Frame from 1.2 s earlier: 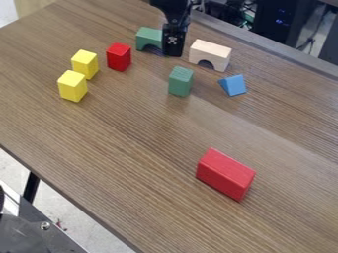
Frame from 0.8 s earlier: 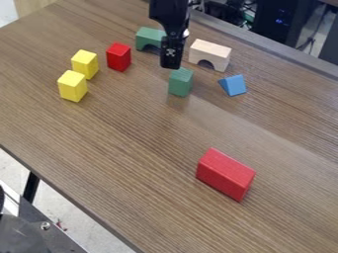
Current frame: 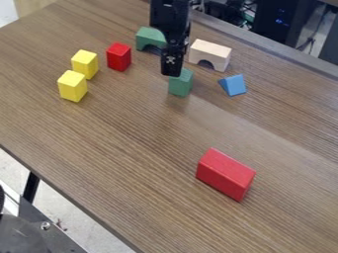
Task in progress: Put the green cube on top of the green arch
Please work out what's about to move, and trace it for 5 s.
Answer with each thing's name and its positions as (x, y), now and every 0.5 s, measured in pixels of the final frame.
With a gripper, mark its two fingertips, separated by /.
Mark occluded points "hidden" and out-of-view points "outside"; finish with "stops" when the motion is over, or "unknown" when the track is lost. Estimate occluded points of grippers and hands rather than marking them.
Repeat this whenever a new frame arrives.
green cube: (181, 81) (181, 79) (183, 65) (185, 51) (173, 37) (165, 27) (160, 22) (154, 22) (150, 22) (147, 22) (147, 22)
black robot gripper: (171, 74)/(180, 53) (173, 78)/(182, 58) (177, 66)/(185, 49) (181, 54)/(187, 40) (168, 42)/(175, 29) (159, 31)/(166, 19) (153, 25)/(161, 13) (147, 24)/(156, 13) (143, 24)/(152, 12) (140, 23)/(149, 12) (140, 23)/(149, 12)

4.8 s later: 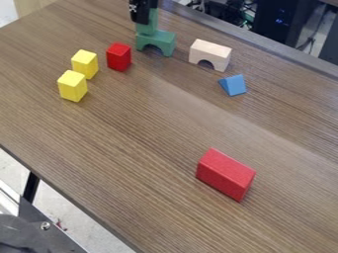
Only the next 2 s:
black robot gripper: (140, 23)/(149, 12) (140, 25)/(149, 13) (140, 27)/(148, 15) (141, 26)/(149, 14) (138, 35)/(149, 14)

